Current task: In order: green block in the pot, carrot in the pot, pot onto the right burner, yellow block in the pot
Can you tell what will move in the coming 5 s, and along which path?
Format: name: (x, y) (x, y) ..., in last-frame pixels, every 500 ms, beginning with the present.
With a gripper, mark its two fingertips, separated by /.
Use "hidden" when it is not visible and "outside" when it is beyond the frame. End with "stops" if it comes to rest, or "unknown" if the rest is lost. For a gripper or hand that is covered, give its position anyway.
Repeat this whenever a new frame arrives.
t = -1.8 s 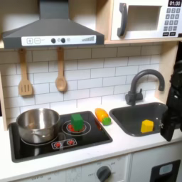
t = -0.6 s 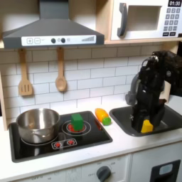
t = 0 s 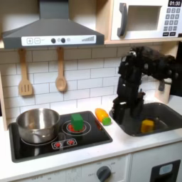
gripper: (120, 122)/(133, 117) (104, 120)/(117, 115) (93, 120)/(106, 115) (82, 116)/(95, 112) (73, 117)/(86, 113) (72, 119)/(85, 114) (72, 117)/(85, 113) (71, 120)/(84, 116) (71, 123)/(83, 119) (70, 125)/(83, 121) (70, 126)/(82, 123)

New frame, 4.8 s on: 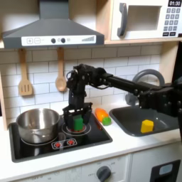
green block: (77, 122) (76, 122) (77, 123) (78, 116) (77, 110) (72, 104) (67, 98) (50, 96) (36, 98) (38, 100) (38, 105)
gripper: (70, 126)/(82, 122) (73, 126)/(80, 124) (74, 127)/(80, 125) (76, 123)/(82, 121) (77, 111)/(83, 109) (76, 104)/(82, 102) (69, 102)/(75, 100) (52, 101)/(58, 98) (42, 101)/(48, 99) (43, 104)/(48, 102) (42, 109)/(48, 107)

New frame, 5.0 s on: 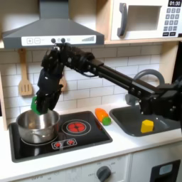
green block: (38, 105) (38, 110) (38, 113) (44, 123) (45, 125) stops
gripper: (42, 109)/(48, 107) (42, 115)/(47, 112) (42, 117)/(48, 114) (40, 119)/(51, 113) (48, 115)/(59, 110) (60, 105)/(72, 101) (79, 103)/(91, 100) (90, 102)/(102, 98) (96, 103)/(108, 100) (99, 108)/(111, 105) (98, 111)/(110, 108)

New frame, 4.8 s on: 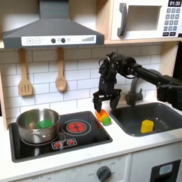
orange toy carrot: (103, 116) (103, 116) (103, 116) (103, 116) (102, 116) (103, 116) (99, 111) (93, 105) (82, 103) (69, 100) (57, 100)
gripper: (98, 110)/(110, 107) (98, 114)/(110, 111) (97, 118)/(109, 115) (96, 120)/(108, 118) (98, 121)/(106, 119) (98, 120)/(106, 118) (94, 116)/(102, 113) (90, 109)/(97, 107) (80, 108)/(88, 105) (70, 105)/(77, 102) (57, 104)/(64, 100)

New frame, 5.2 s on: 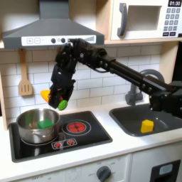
green block: (45, 125) (45, 125) (45, 125) (45, 125) (45, 125) (45, 125) (45, 125) (45, 125) (44, 126) (46, 126) (50, 126)
orange toy carrot: (53, 100) (51, 102) (47, 104) (45, 108) (42, 120) (36, 127) (35, 129) (35, 129) (35, 129) (36, 129) (41, 129)
steel pot: (38, 126) (38, 126) (38, 126) (38, 126) (38, 126) (38, 126) (38, 126) (38, 126) (38, 126) (40, 126) (44, 126)
gripper: (55, 104)/(62, 101) (51, 106)/(58, 103) (47, 109)/(54, 106) (45, 112)/(52, 109) (43, 115)/(52, 111) (42, 115)/(52, 111) (45, 114)/(51, 112) (49, 116)/(49, 116) (51, 120)/(51, 120) (52, 123)/(52, 123) (55, 124)/(55, 124)

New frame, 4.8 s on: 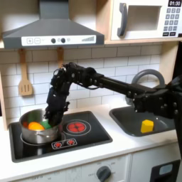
green block: (47, 126) (54, 126) (61, 125) (67, 124) (70, 124) (73, 123) (74, 123) (75, 124) (75, 124) (74, 124) (71, 125)
orange toy carrot: (38, 129) (45, 129) (52, 129) (58, 129) (62, 128) (64, 127) (64, 127) (64, 127) (64, 127) (63, 128) (60, 129)
steel pot: (41, 126) (49, 126) (56, 126) (62, 125) (66, 124) (67, 124) (67, 124) (67, 124) (67, 124) (67, 124) (64, 125)
gripper: (53, 124)/(53, 124) (61, 124)/(61, 124) (67, 123)/(67, 123) (73, 122)/(73, 122) (78, 121)/(78, 121) (79, 121)/(79, 121) (76, 117)/(80, 116) (70, 117)/(80, 112) (66, 118)/(75, 113) (65, 122)/(73, 116) (61, 124)/(69, 118)

